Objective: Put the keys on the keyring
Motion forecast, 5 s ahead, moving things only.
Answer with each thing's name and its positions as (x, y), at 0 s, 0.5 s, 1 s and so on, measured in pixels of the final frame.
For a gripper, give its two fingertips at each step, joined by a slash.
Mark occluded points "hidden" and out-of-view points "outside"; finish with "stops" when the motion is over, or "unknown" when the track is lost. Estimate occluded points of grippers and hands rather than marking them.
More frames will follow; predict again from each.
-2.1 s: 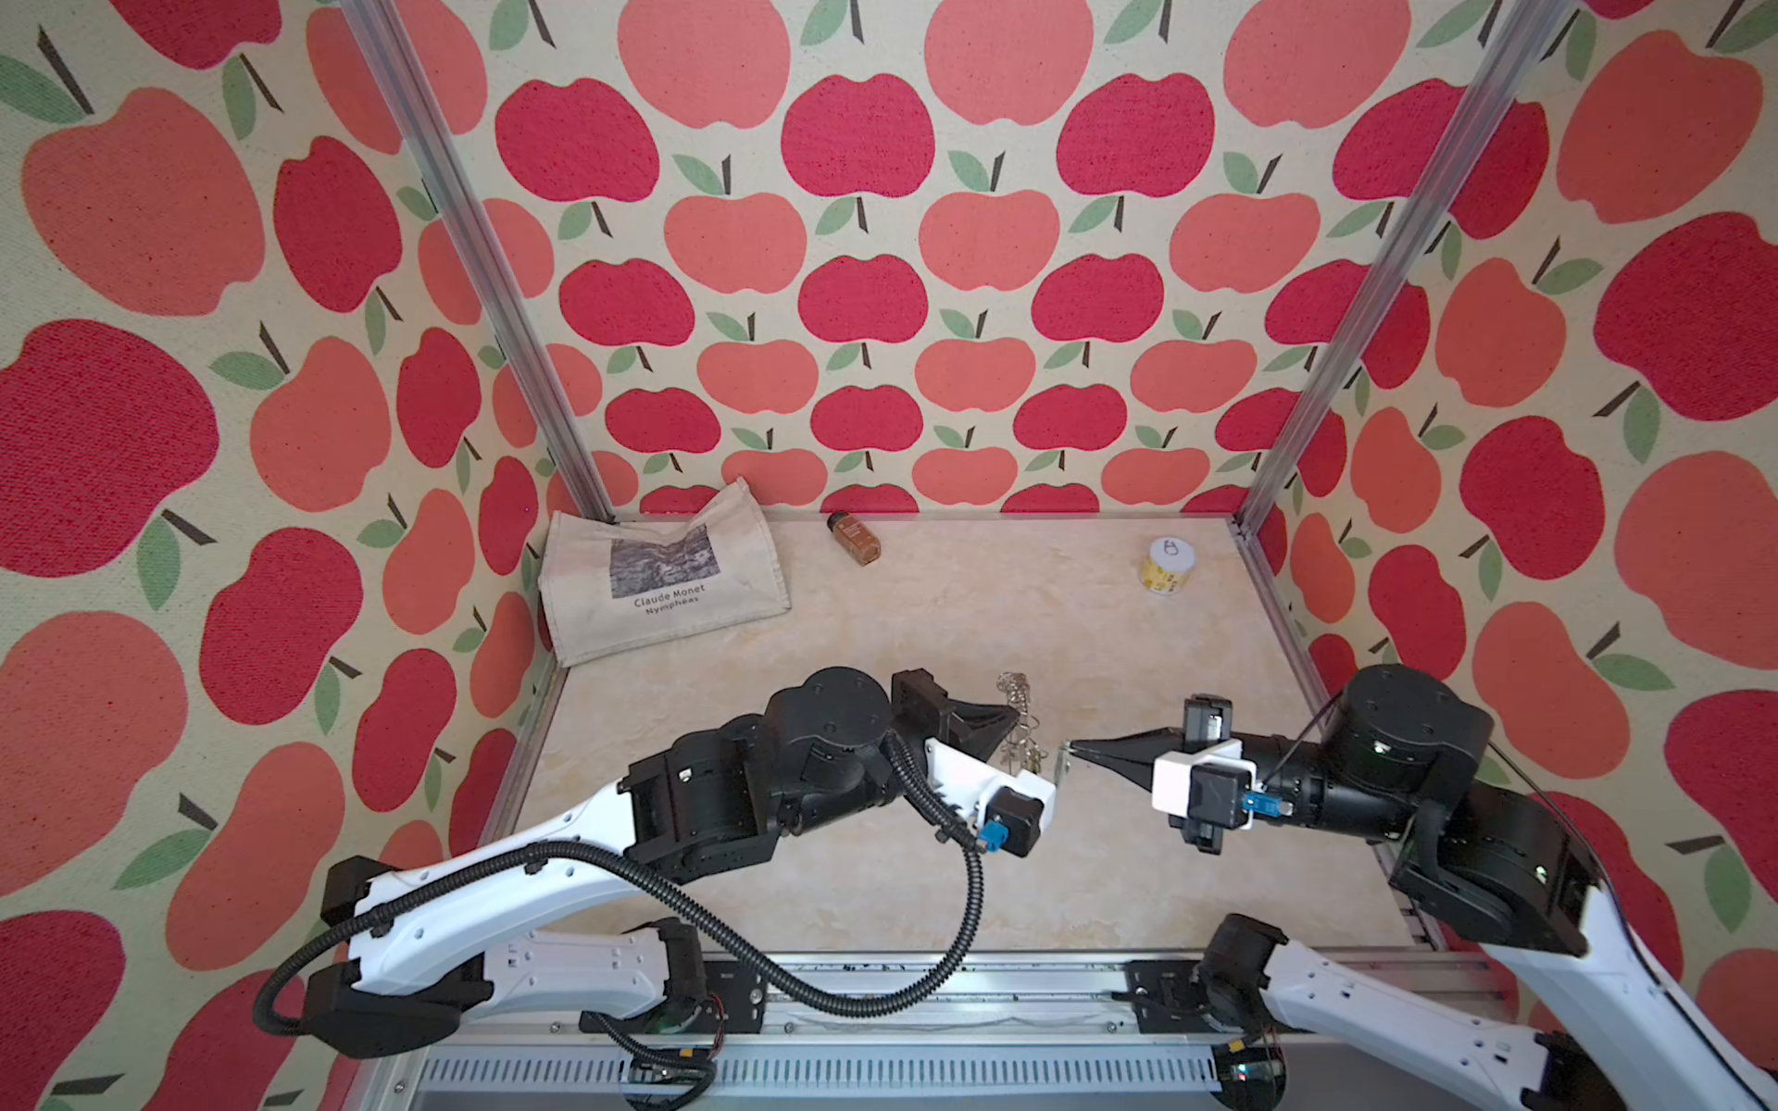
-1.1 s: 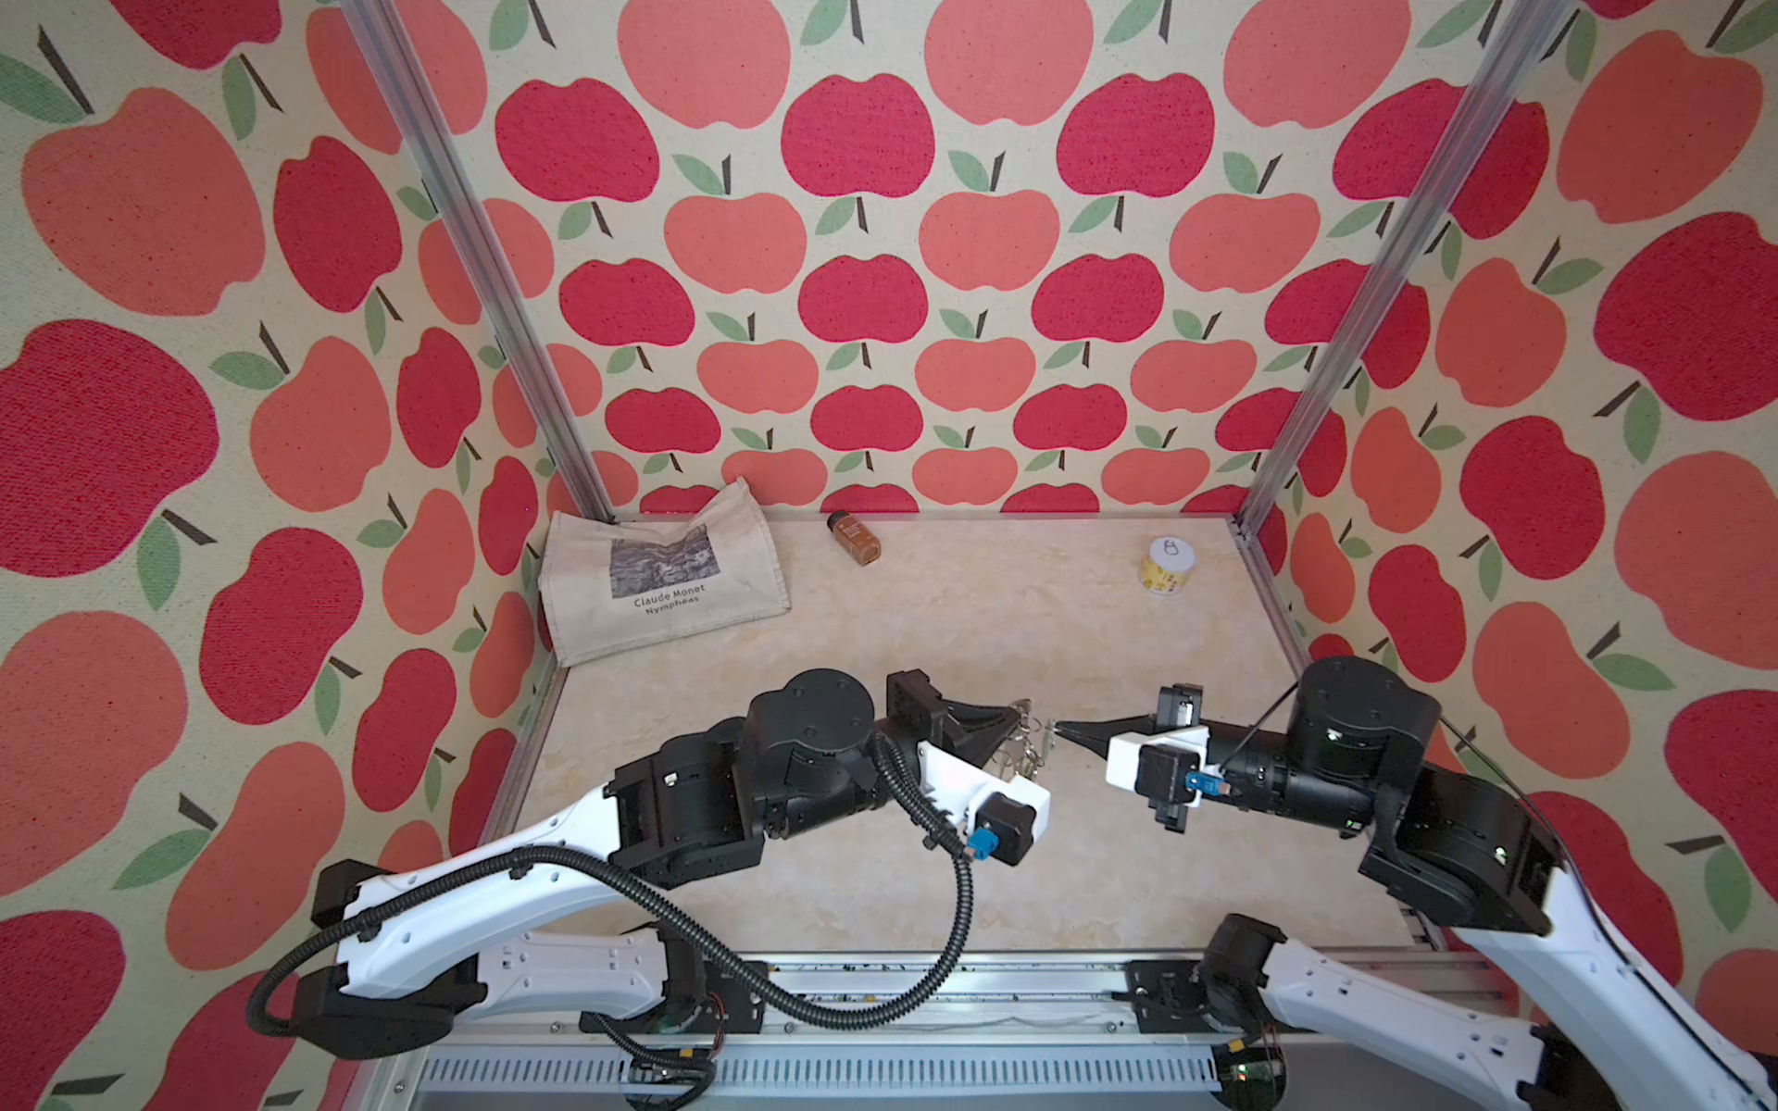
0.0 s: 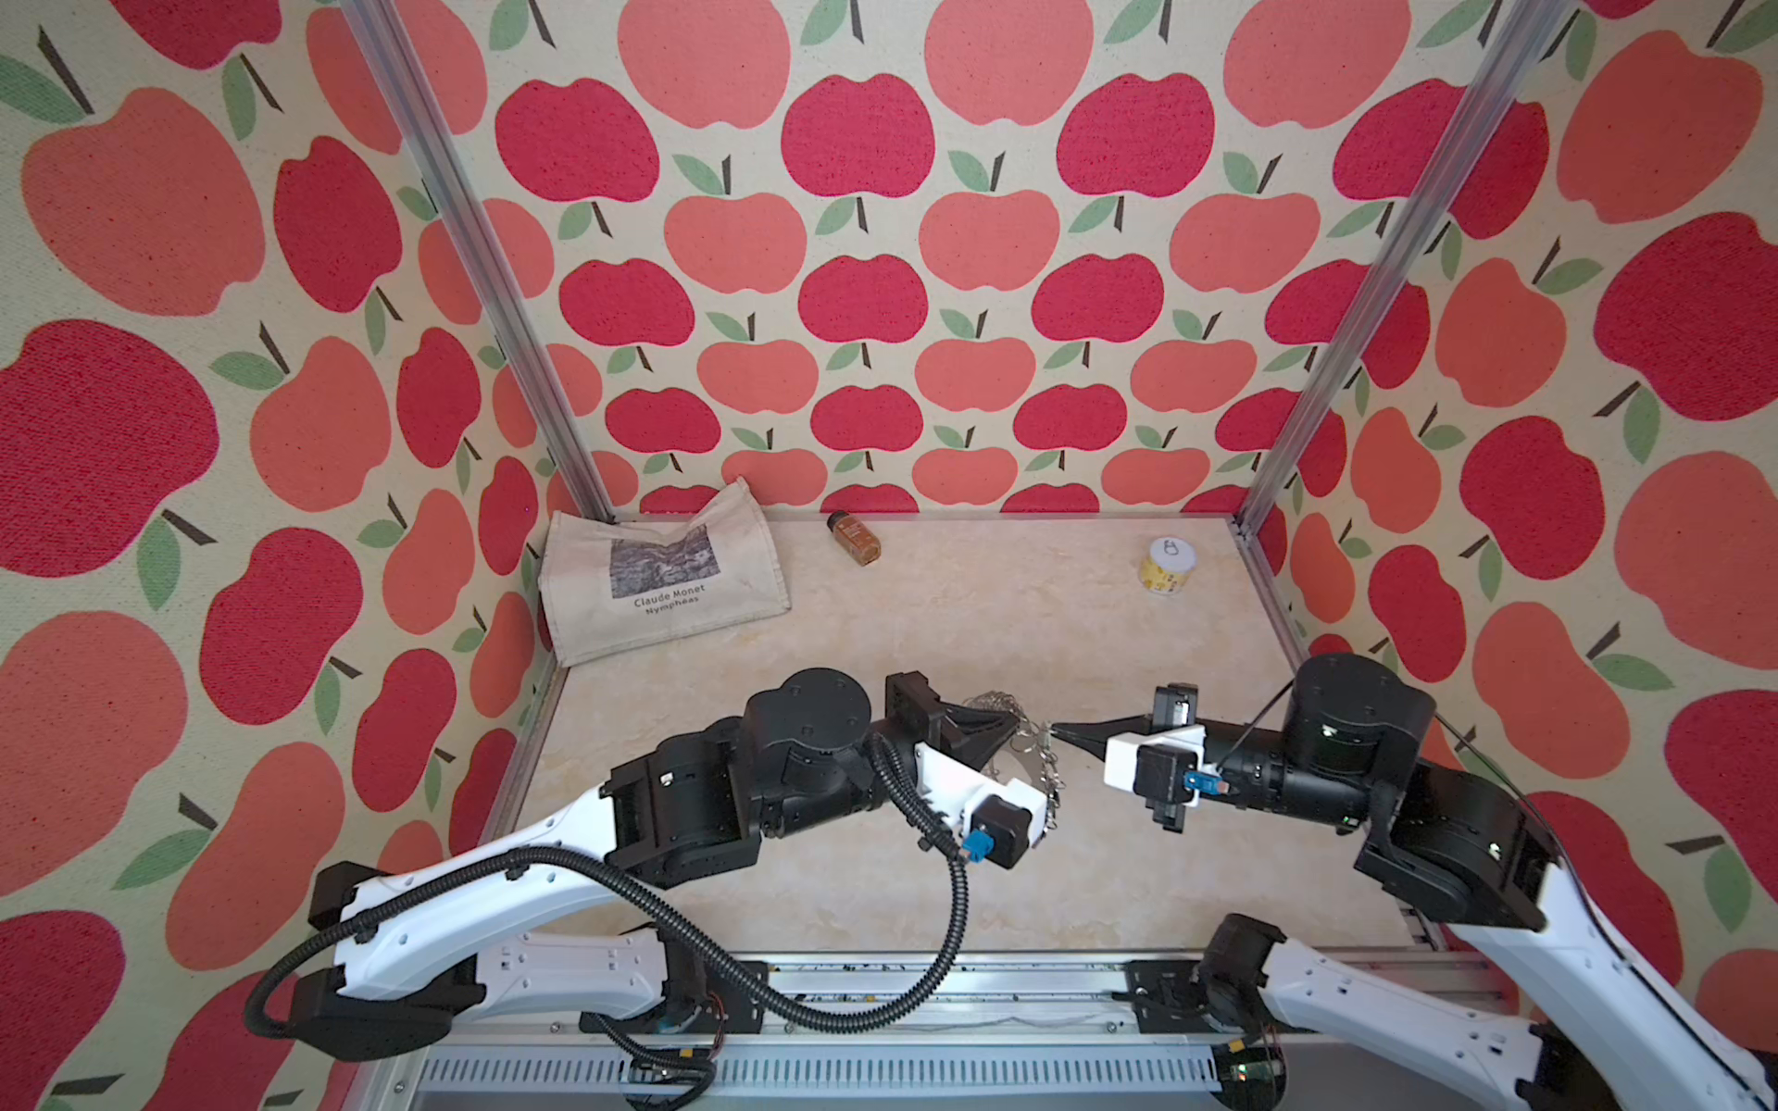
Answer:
key with green tag: hidden hidden hidden hidden hidden hidden hidden (972, 855) hidden hidden (994, 809)
robot's left gripper: (1016, 720)/(1015, 722) (1015, 722)/(1015, 724) (1014, 725)/(1014, 727) (1013, 724)/(1012, 726) (1012, 722)/(1011, 724) (1009, 718)/(1009, 720) (1007, 712)/(1007, 713) (981, 685)/(989, 709) (980, 658)/(993, 693) (994, 679)/(1005, 715) (1005, 685)/(1013, 710)
robot's right gripper: (1050, 730)/(1050, 728) (1048, 735)/(1048, 734) (1040, 739)/(1040, 737) (1037, 737)/(1037, 736) (1037, 728)/(1037, 726) (1026, 712)/(1026, 711) (1017, 696)/(1017, 695) (1020, 696)/(1020, 695) stops

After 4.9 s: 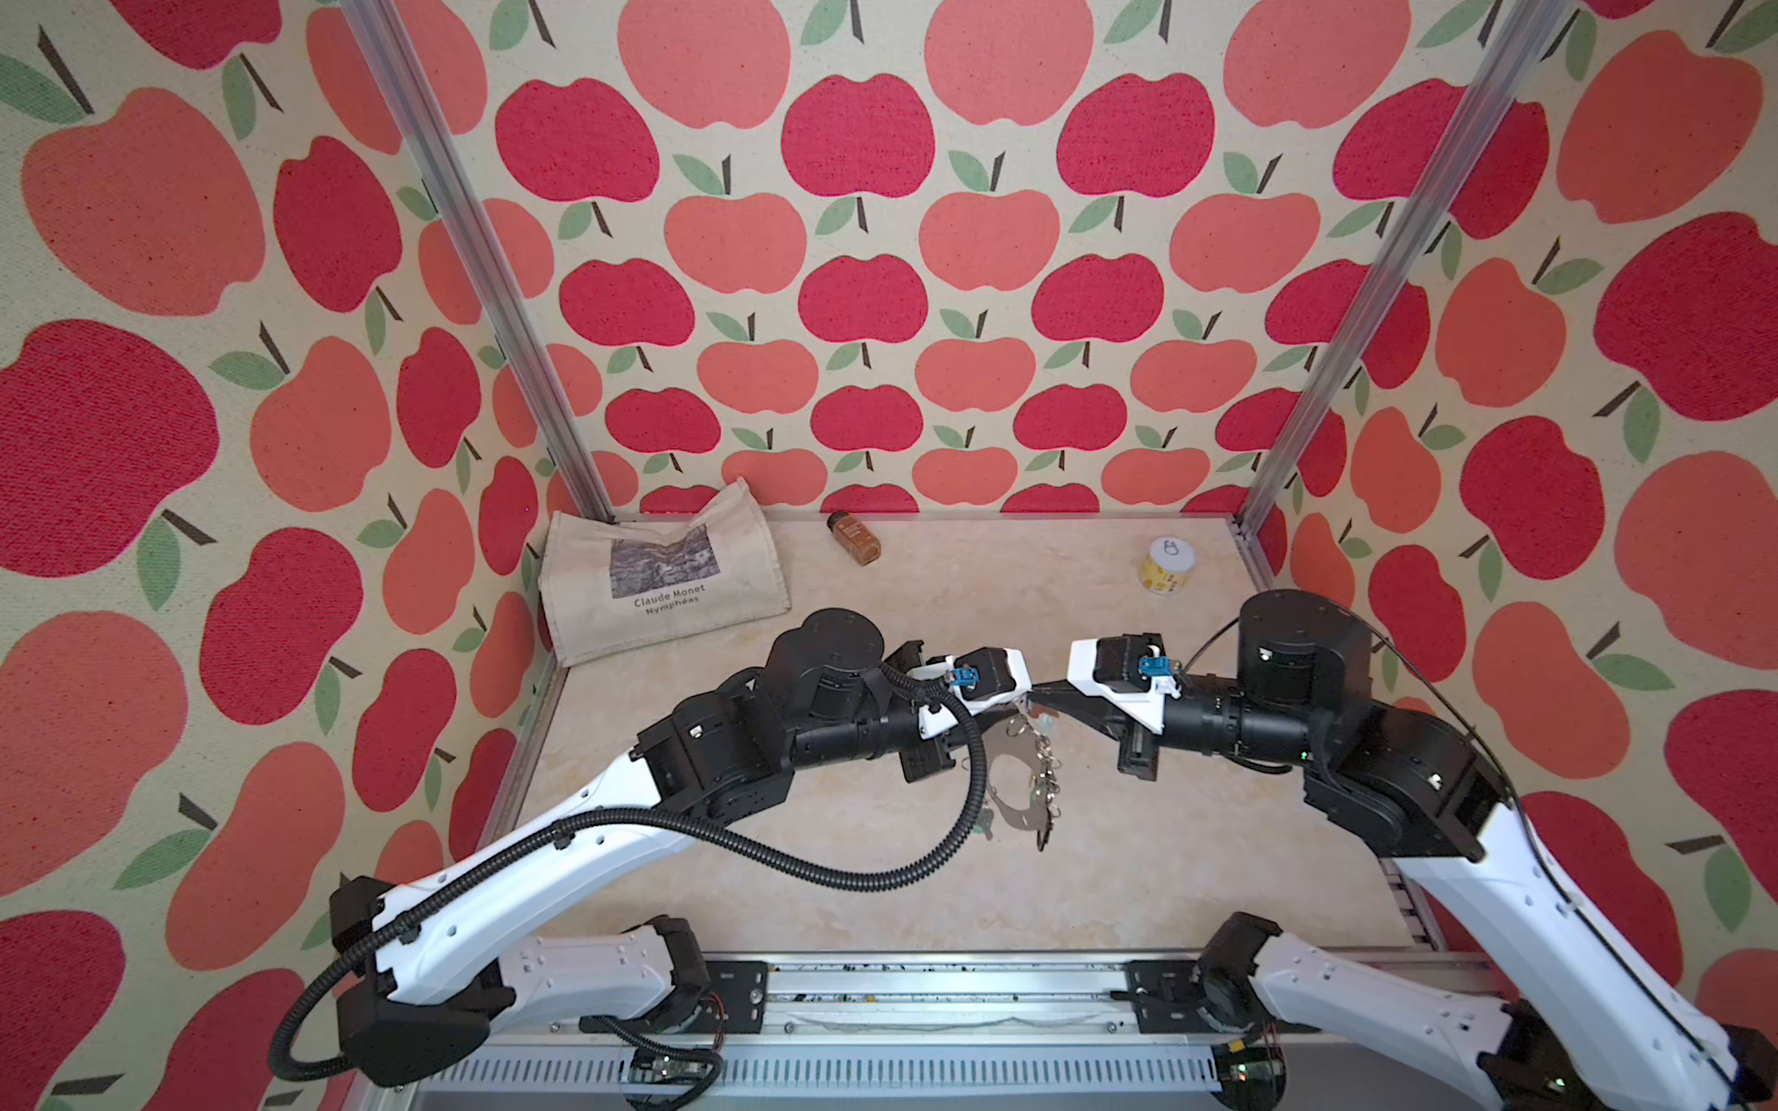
large metal keyring plate with small rings: (1017, 772) (1022, 739) (1020, 745) (1011, 743) (1000, 739) (1002, 755) (992, 787) (987, 808) stops
key with green tag: (986, 819) (1042, 744) (998, 809) (1011, 785) (975, 797) (1024, 776) (1022, 801) (1023, 817) stops
robot's left gripper: (1005, 684)/(1013, 712) (1010, 694)/(1010, 697) (1016, 694)/(1016, 695) (1009, 699)/(1009, 701) (1006, 702)/(1006, 703) (1000, 717)/(1001, 719) (995, 742)/(995, 744) (992, 763)/(992, 765) stops
robot's right gripper: (1031, 694)/(1031, 693) (1033, 693)/(1033, 692) (1040, 692)/(1040, 691) (1041, 693)/(1041, 692) (1038, 696)/(1040, 688) (1061, 705)/(1068, 666) (1044, 741)/(1043, 705) (1034, 771)/(1029, 745) (1023, 770)/(1019, 746) stops

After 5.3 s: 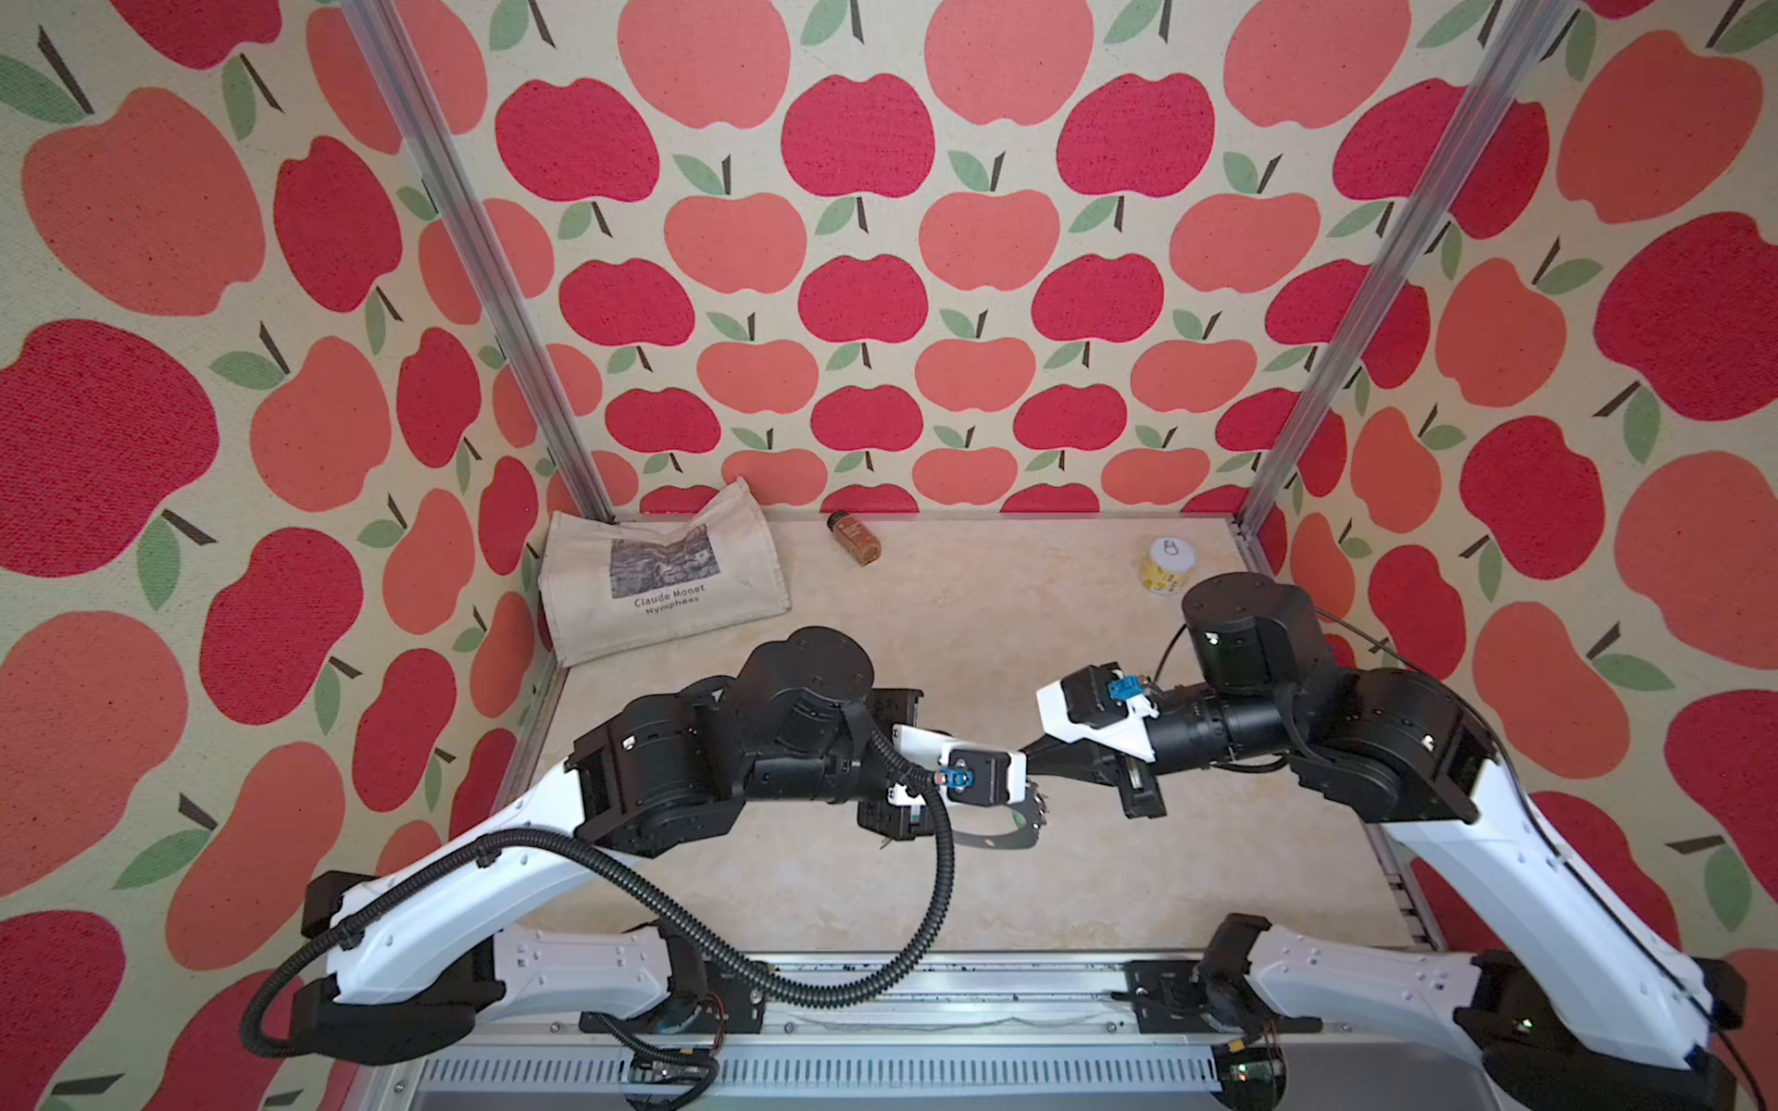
robot's left gripper: (994, 763)/(994, 765) (997, 757)/(996, 767) (1016, 736)/(1017, 765) (1015, 731)/(1016, 757) (1010, 736)/(1010, 751) (1010, 739)/(1010, 741) stops
robot's right gripper: (1012, 766)/(1012, 764) (1015, 764)/(1014, 762) (1018, 755)/(1018, 753) (1017, 754)/(1017, 753) (1019, 750)/(1019, 749) (1021, 751)/(1021, 749) (1026, 752)/(1026, 747) (1044, 770)/(1044, 731) (1035, 745)/(1038, 709) (1026, 745)/(1027, 720) (1020, 736)/(1020, 734)

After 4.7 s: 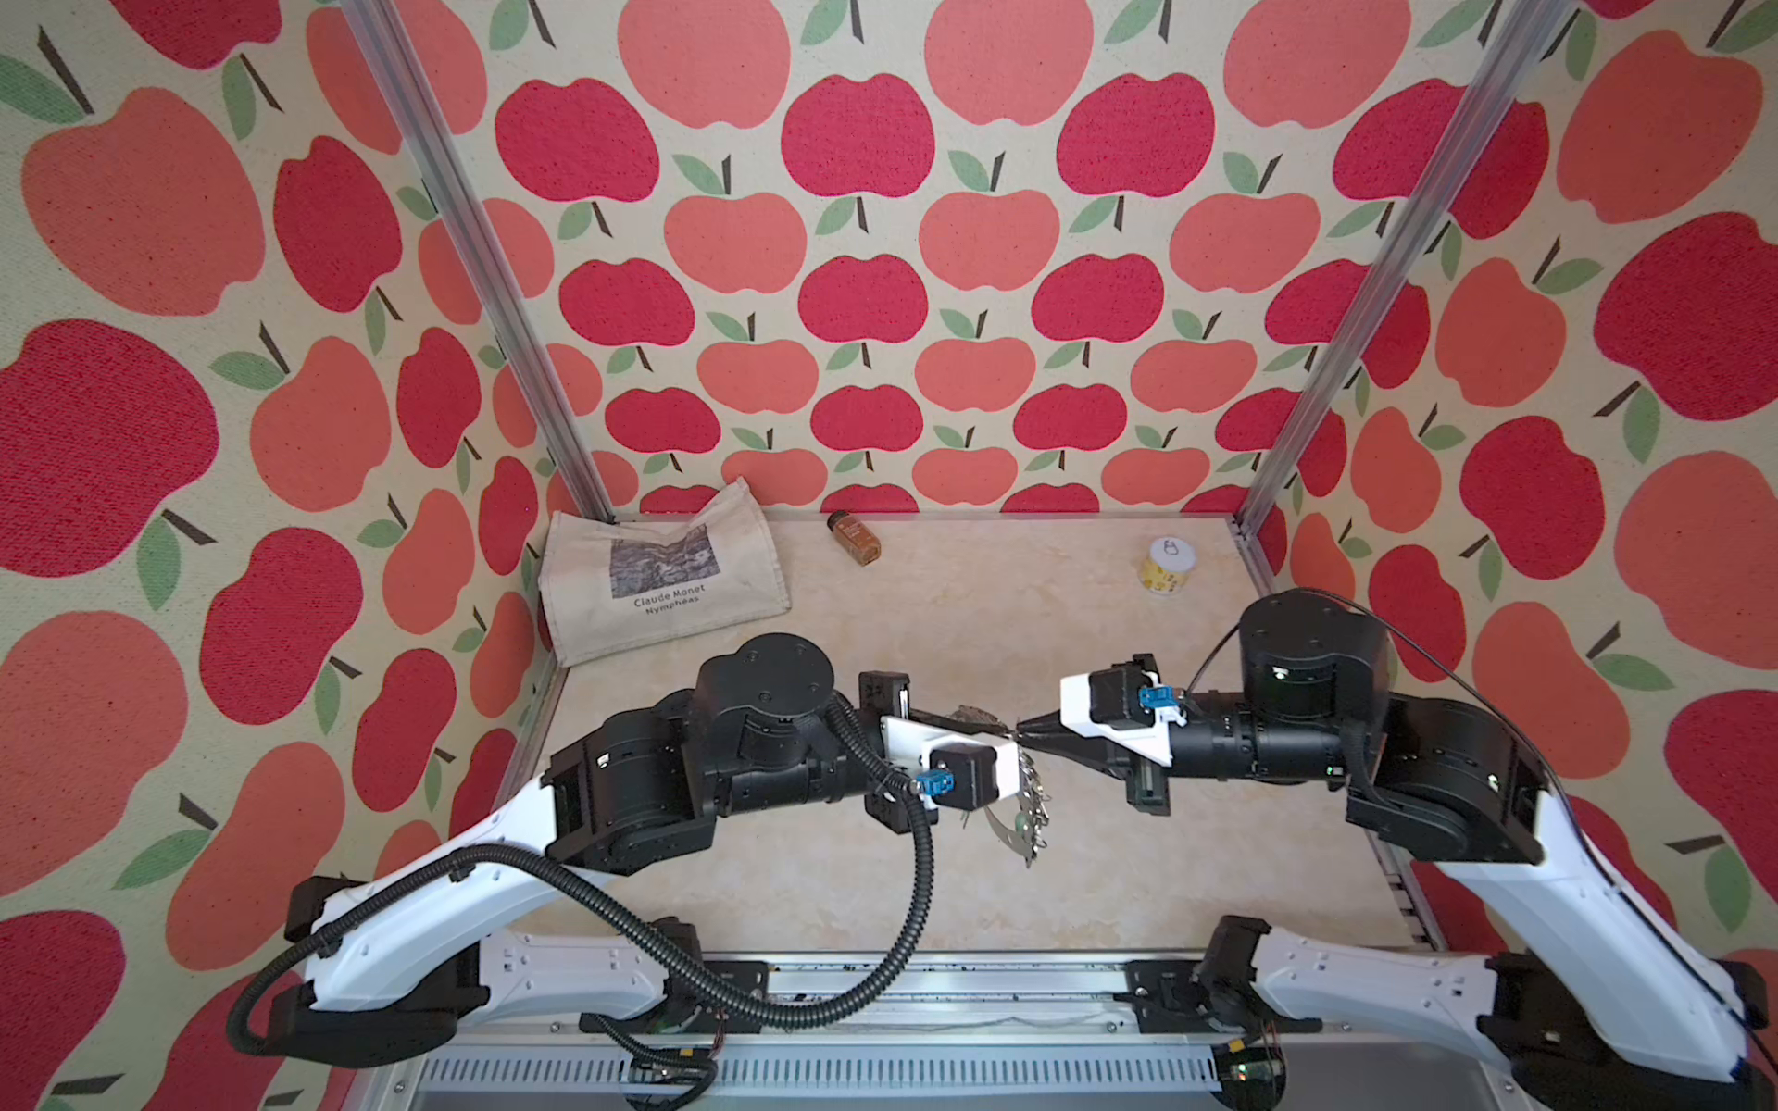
robot's right gripper: (1021, 740)/(1021, 729) (1021, 736)/(1021, 734) (1025, 738)/(1025, 737) (1018, 749)/(1018, 747) (1062, 755)/(1065, 717) (1031, 752)/(1031, 722) (1029, 742)/(1029, 739) (1017, 757)/(1017, 739) (1062, 761)/(1063, 719) (1013, 753)/(1012, 729) (1012, 743)/(1012, 739)

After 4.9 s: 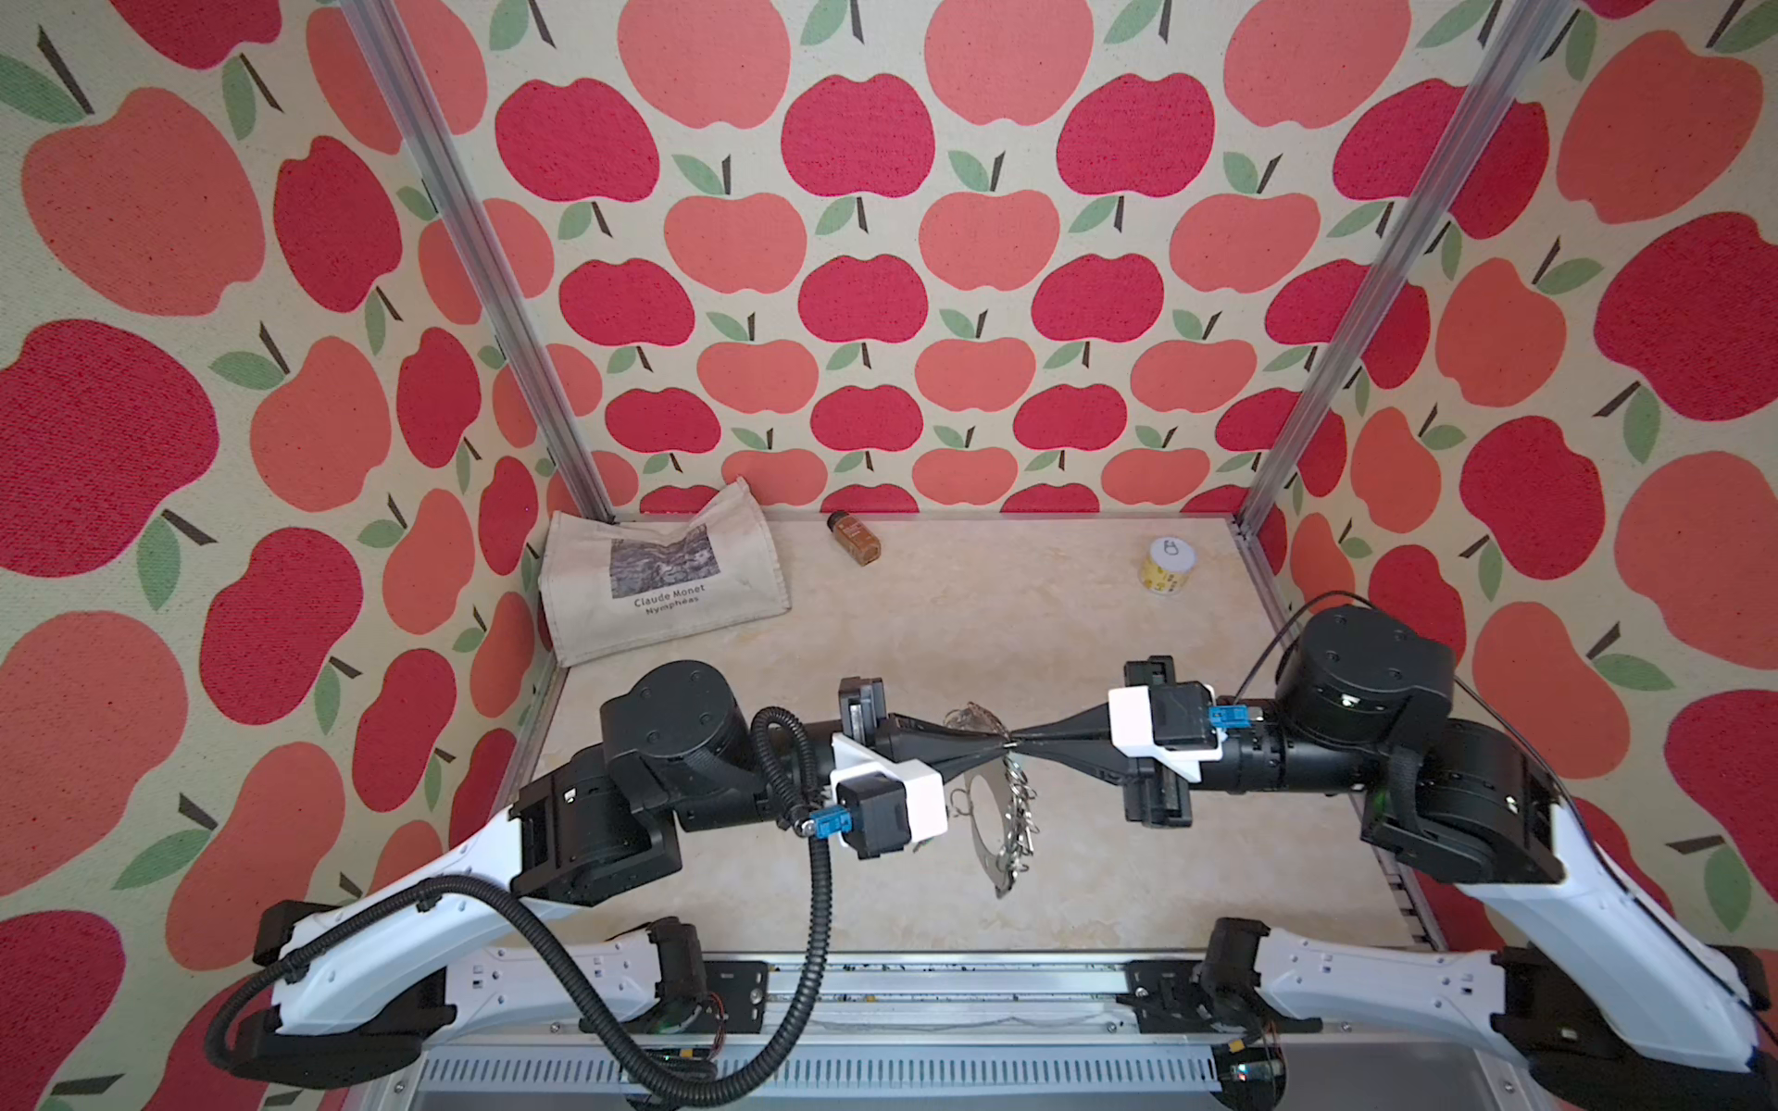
large metal keyring plate with small rings: (992, 797) (995, 800) (989, 780) (987, 759) (1000, 758) (1002, 762) (1005, 768) (1002, 769) (1004, 769) (1001, 775) (995, 782)
key with green tag: hidden (972, 836) hidden hidden hidden (950, 792) (954, 788) (952, 786) (952, 792) stops
robot's left gripper: (1005, 742)/(1005, 744) (987, 710)/(992, 734) (968, 656)/(992, 737) (987, 682)/(999, 730) (1000, 692)/(1008, 724) (1000, 695)/(1005, 714) (1001, 695)/(1004, 707) (999, 690)/(1004, 710) (1003, 703)/(1003, 705) (1001, 708)/(1002, 710) (980, 709)/(980, 711)
robot's right gripper: (1012, 744)/(1012, 740) (1009, 731)/(1009, 728) (1004, 722)/(1004, 719) (1010, 708)/(1010, 705) (1010, 707)/(1011, 704) (1009, 708)/(1009, 705) (1011, 708)/(1011, 705) (1010, 710)/(1011, 708) (1009, 708)/(1009, 706) (1009, 712)/(1009, 709) (1044, 737)/(1047, 698)

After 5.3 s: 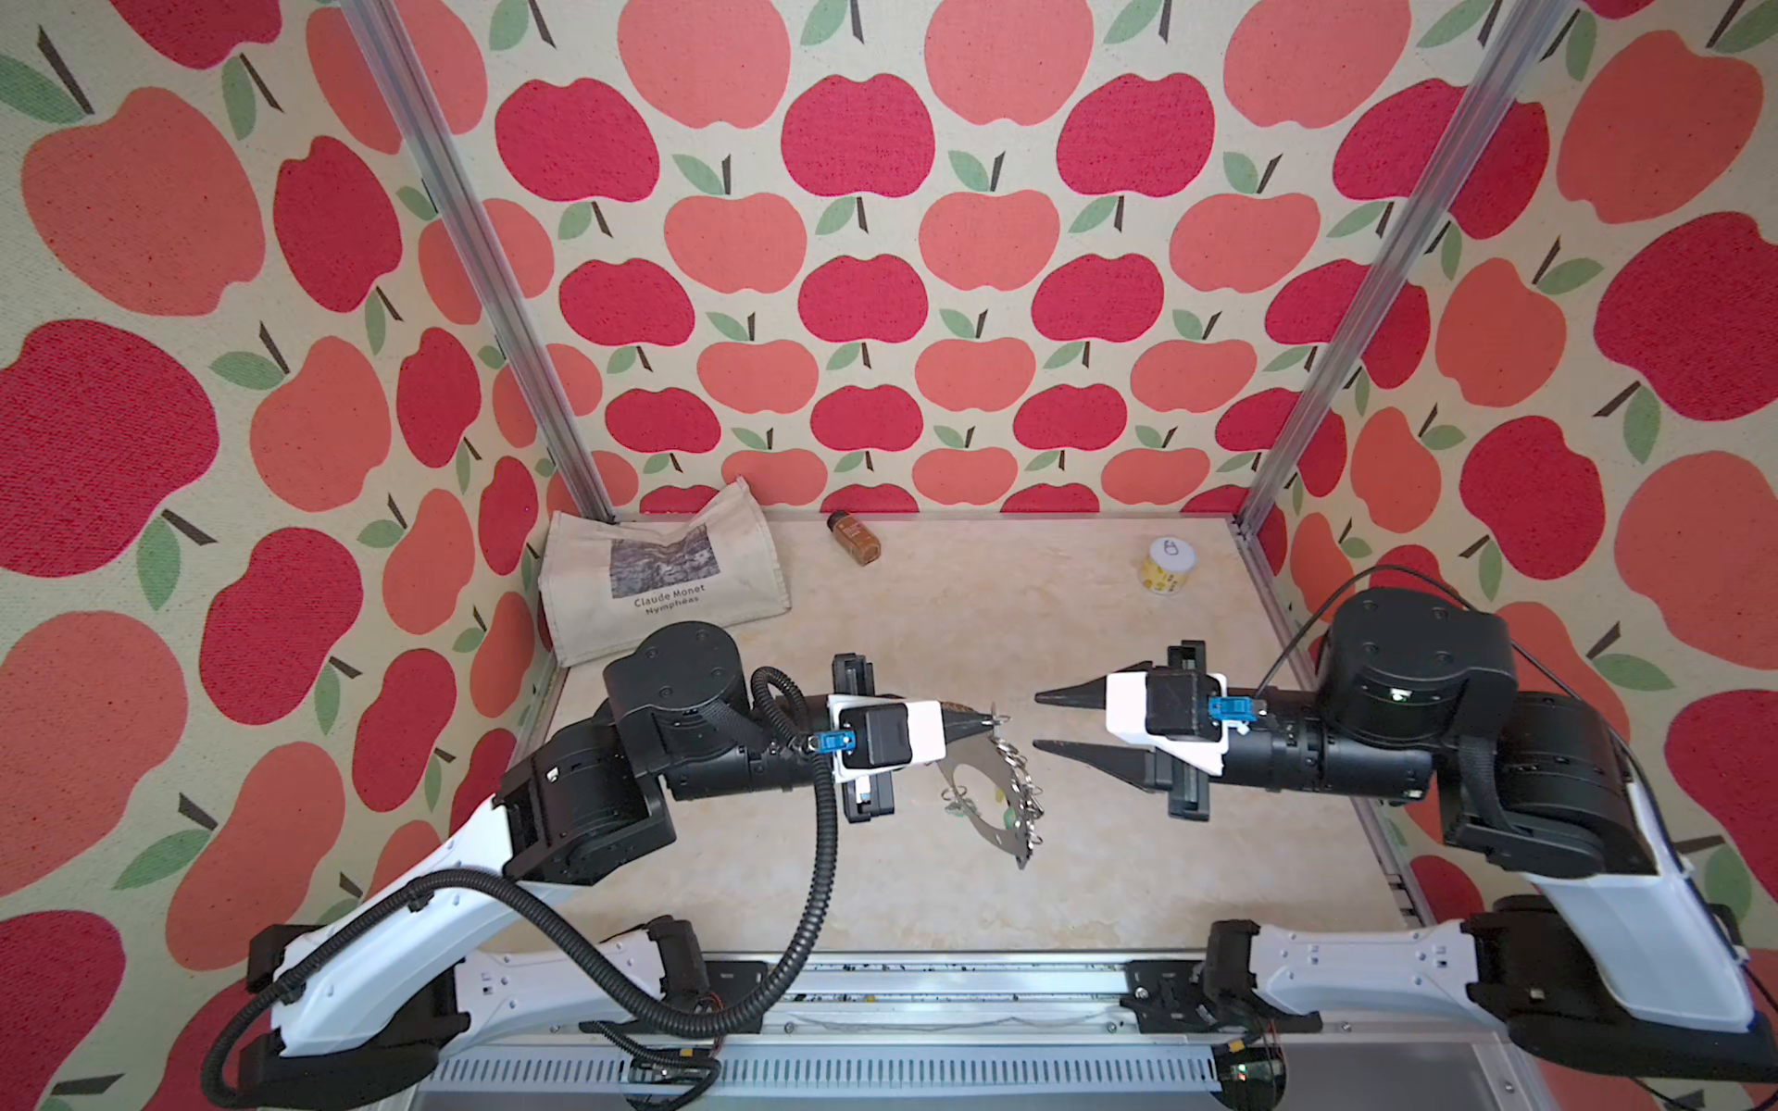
key with green tag: (953, 805) (956, 816) (947, 819) (908, 823) (923, 811) (945, 801) (951, 802) (958, 805) (951, 810) (919, 803) (933, 797)
robot's right gripper: (1035, 741)/(1037, 700) (1013, 737)/(1014, 716) (1012, 733)/(1012, 732) (990, 736)/(990, 734) (1037, 749)/(1041, 699) (1006, 730)/(1013, 677) (1007, 751)/(1012, 693) (996, 745)/(999, 701) (1021, 749)/(1029, 688) (1038, 722)/(1047, 674) (1015, 737)/(1017, 708)

